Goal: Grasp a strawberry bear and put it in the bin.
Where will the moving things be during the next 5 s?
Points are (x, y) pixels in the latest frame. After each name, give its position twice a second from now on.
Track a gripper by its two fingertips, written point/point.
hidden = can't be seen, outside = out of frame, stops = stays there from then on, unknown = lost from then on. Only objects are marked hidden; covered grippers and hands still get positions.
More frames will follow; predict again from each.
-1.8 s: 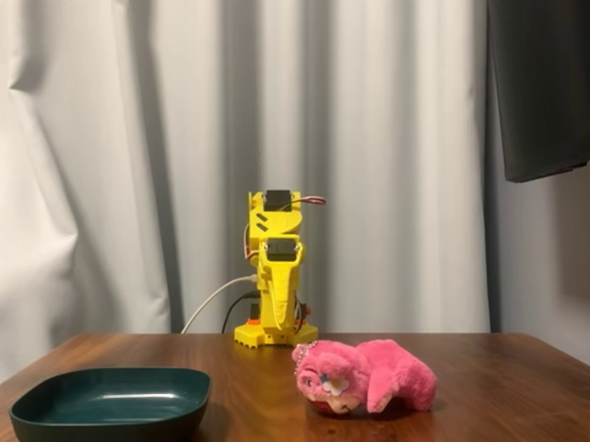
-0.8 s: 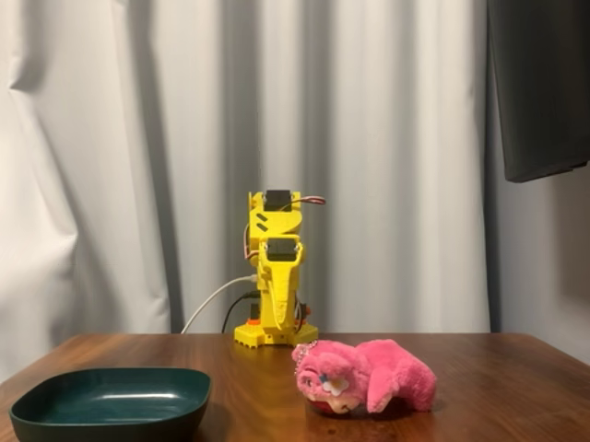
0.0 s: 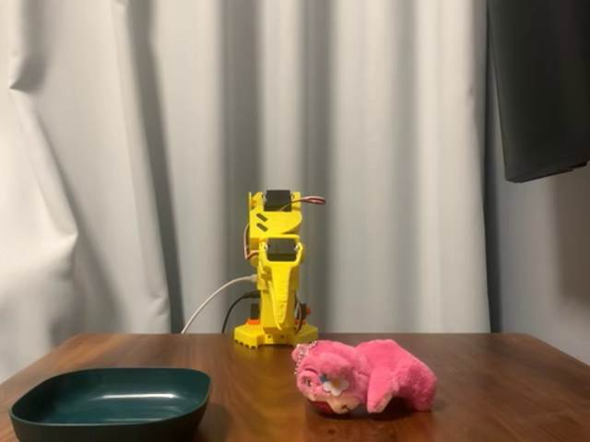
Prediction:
pink plush bear: (363, 376) (363, 376) (363, 376) (363, 376) (363, 376) (363, 376) (363, 376) (363, 376) (360, 375) (346, 369) (334, 237)
yellow gripper: (280, 329)/(279, 325) (280, 329)/(279, 325) (280, 329)/(279, 325) (270, 313)/(269, 314) (290, 323)/(287, 323) (316, 338)/(311, 337) (343, 351)/(335, 349) (364, 370)/(351, 364) (364, 388)/(354, 380) (348, 389)/(344, 383) (331, 247)/(327, 250)

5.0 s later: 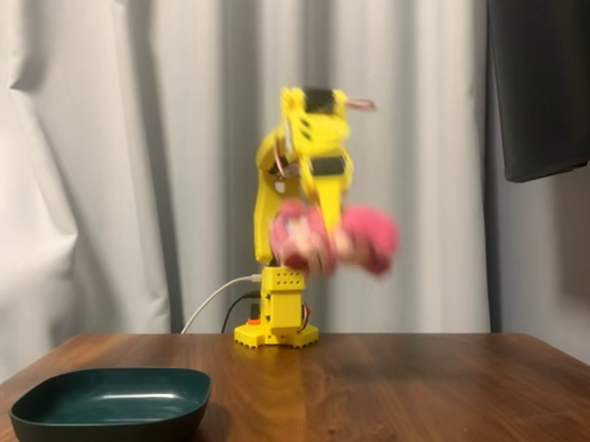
pink plush bear: (334, 237) (194, 224) (188, 246) (182, 268) (173, 288) (152, 301) (128, 309) (110, 344) (104, 396) stops
yellow gripper: (331, 247)/(327, 250) (183, 227)/(191, 231) (177, 248)/(185, 251) (171, 269)/(180, 270) (162, 288)/(171, 288) (140, 302)/(152, 301) (112, 308)/(134, 311) (107, 289)/(133, 297) (142, 278)/(149, 280) (195, 275)/(199, 275) (248, 272)/(249, 271)

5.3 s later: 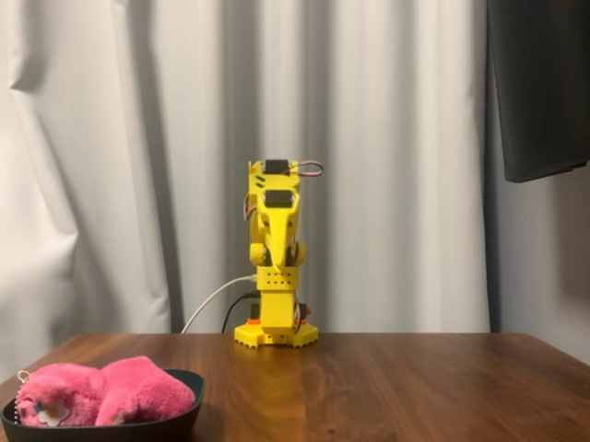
yellow gripper: (279, 270)/(279, 268) (282, 330)/(281, 326) stops

